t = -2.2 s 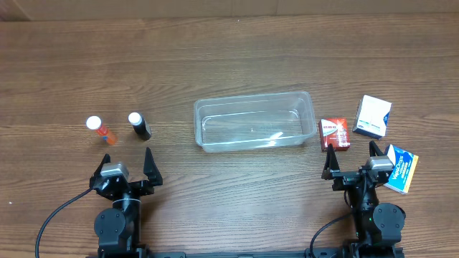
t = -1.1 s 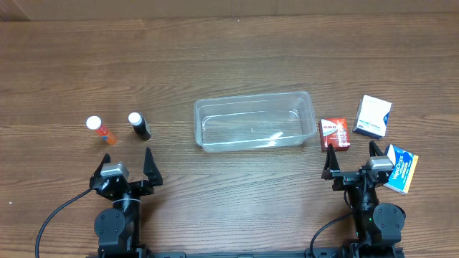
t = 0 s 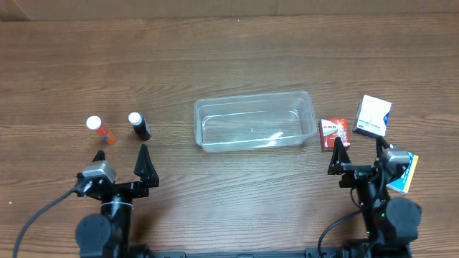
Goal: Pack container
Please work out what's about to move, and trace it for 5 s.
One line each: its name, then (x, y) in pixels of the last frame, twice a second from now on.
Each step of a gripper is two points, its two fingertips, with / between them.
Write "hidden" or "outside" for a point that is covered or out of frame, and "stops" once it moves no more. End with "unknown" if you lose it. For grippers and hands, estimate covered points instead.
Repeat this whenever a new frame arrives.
dark bottle with white cap: (140, 126) (140, 126) (140, 126) (140, 126) (140, 126) (140, 126) (142, 119) (145, 110) (181, 104) (207, 110) (207, 117)
robot's left gripper: (104, 152)/(143, 146) (96, 121)/(140, 114) (106, 107)/(147, 101) (118, 113)/(154, 108) (126, 121)/(154, 117) (132, 124)/(148, 122) (134, 122)/(145, 121) (134, 119)/(143, 118) (190, 87)/(200, 87) (206, 108)/(215, 109) (197, 103)/(216, 105)
robot's right gripper: (335, 142)/(375, 140) (338, 125)/(379, 127) (343, 132)/(383, 138) stops

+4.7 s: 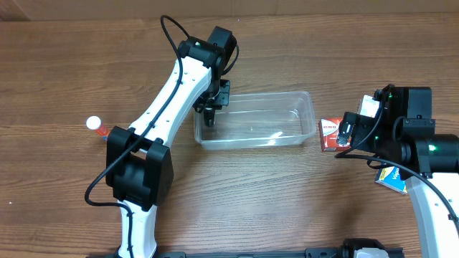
orange tube with white cap: (102, 130) (102, 130) (102, 130) (102, 130) (102, 130) (102, 130) (114, 126) (160, 103) (205, 124) (207, 128) (204, 128)
robot's left gripper: (205, 105)/(214, 106) (195, 103)/(218, 105) (177, 92)/(210, 95) (62, 137)/(109, 116) (72, 133)/(106, 115) (89, 130)/(108, 120) (99, 131)/(107, 127) (168, 92)/(178, 92) (199, 117)/(208, 118) (201, 121)/(209, 122) (197, 126)/(214, 128)

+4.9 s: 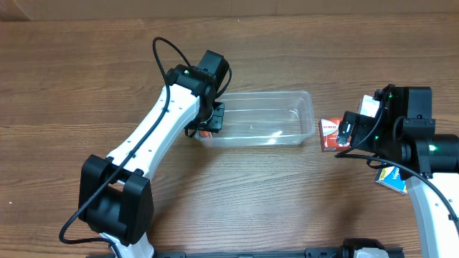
robot's left gripper: (198, 126)/(213, 128) (192, 103)/(218, 106) (109, 98)/(145, 87) (111, 107)/(147, 96) (112, 104)/(147, 93) stops
robot's right gripper: (340, 132)/(380, 139) (340, 133)/(380, 139) (375, 107)/(416, 124) (379, 103)/(413, 119) (358, 113)/(391, 121) (354, 119)/(385, 126) (355, 120)/(383, 126) (357, 120)/(382, 126) (358, 120)/(381, 126) stops

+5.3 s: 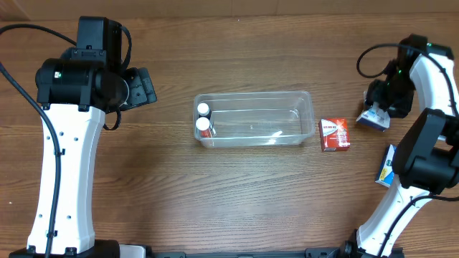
white and navy box: (377, 110) (353, 86) (321, 97) (291, 117) (288, 120) stops
robot's right gripper: (366, 112)/(386, 118) (357, 81)/(383, 83) (288, 112)/(310, 110) (281, 119)/(306, 117) (282, 116)/(314, 113) (400, 130)/(433, 159) (384, 158)/(414, 181) (383, 161)/(414, 180) (378, 164)/(408, 181) (380, 166)/(404, 180) (381, 165)/(405, 179)

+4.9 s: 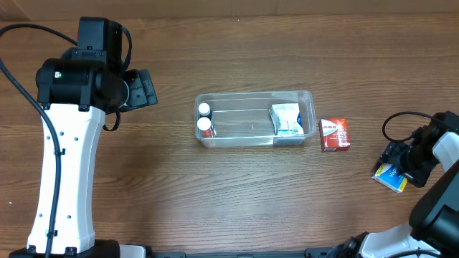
blue and yellow VapoDrops box: (395, 169) (392, 149) (321, 108) (291, 106) (271, 113) (267, 116) (263, 118) (259, 120) stops
robot's right gripper: (380, 166)/(404, 179) (395, 147)/(420, 161) (314, 107)/(344, 102) (259, 115)/(286, 112) (255, 121)/(280, 119) (255, 122)/(282, 120) (254, 124)/(283, 121) (259, 124)/(292, 121) (356, 80)/(398, 90) (330, 136)/(365, 137) (317, 136)/(349, 132)

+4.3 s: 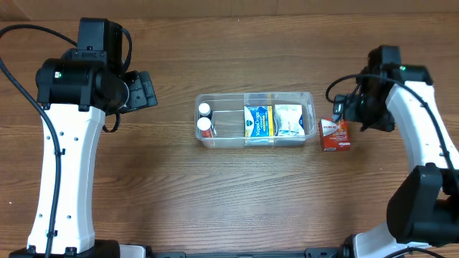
small red box: (334, 134) (334, 134) (334, 134) (334, 134) (331, 135) (332, 134) (323, 126) (273, 109) (234, 109) (226, 120) (225, 123)
robot's right gripper: (335, 124)/(371, 127) (323, 139)/(356, 136) (315, 141)/(347, 137) (315, 144)/(344, 140) (321, 144)/(344, 142) (322, 143)/(343, 142) (330, 121)/(351, 119) (279, 100)/(299, 96) (221, 124)/(240, 119) (217, 128)/(242, 122) (220, 128)/(246, 123)

